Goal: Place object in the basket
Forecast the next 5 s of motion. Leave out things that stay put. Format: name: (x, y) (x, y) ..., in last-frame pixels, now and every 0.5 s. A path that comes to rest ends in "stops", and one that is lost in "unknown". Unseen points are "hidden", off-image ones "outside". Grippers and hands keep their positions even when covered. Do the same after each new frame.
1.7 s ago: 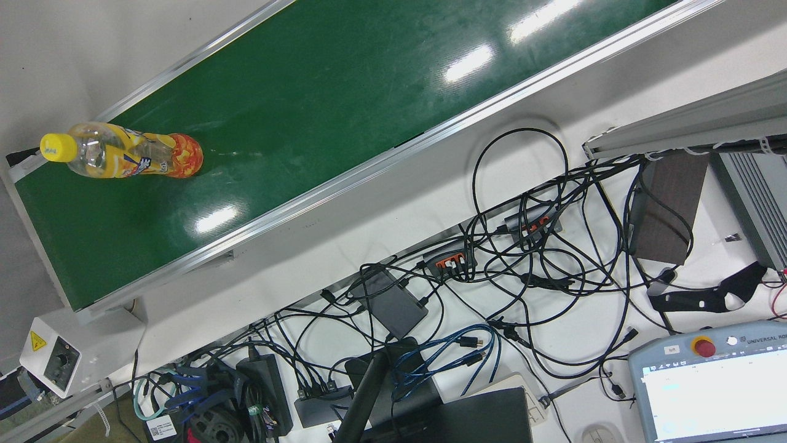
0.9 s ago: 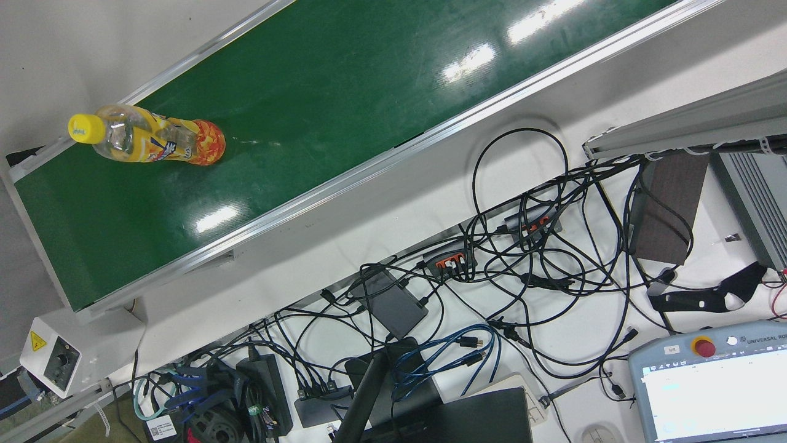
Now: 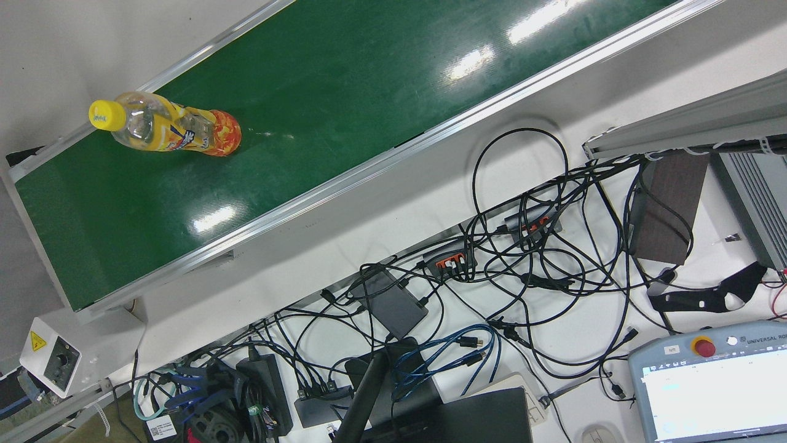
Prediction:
plastic drink bottle with yellow cap: (167, 126) (179, 118) (191, 110) (204, 101) (219, 92) (233, 83) (247, 75) (260, 67) (278, 56) (297, 46) (313, 37)

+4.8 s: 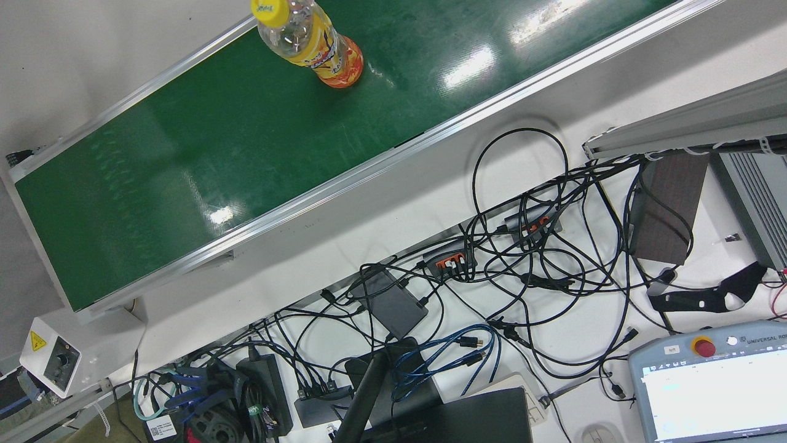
plastic drink bottle with yellow cap: (309, 39) (322, 34) (335, 28) (357, 24) (379, 19) (400, 15) (414, 13) (427, 10) (441, 8) (460, 5) (478, 2)

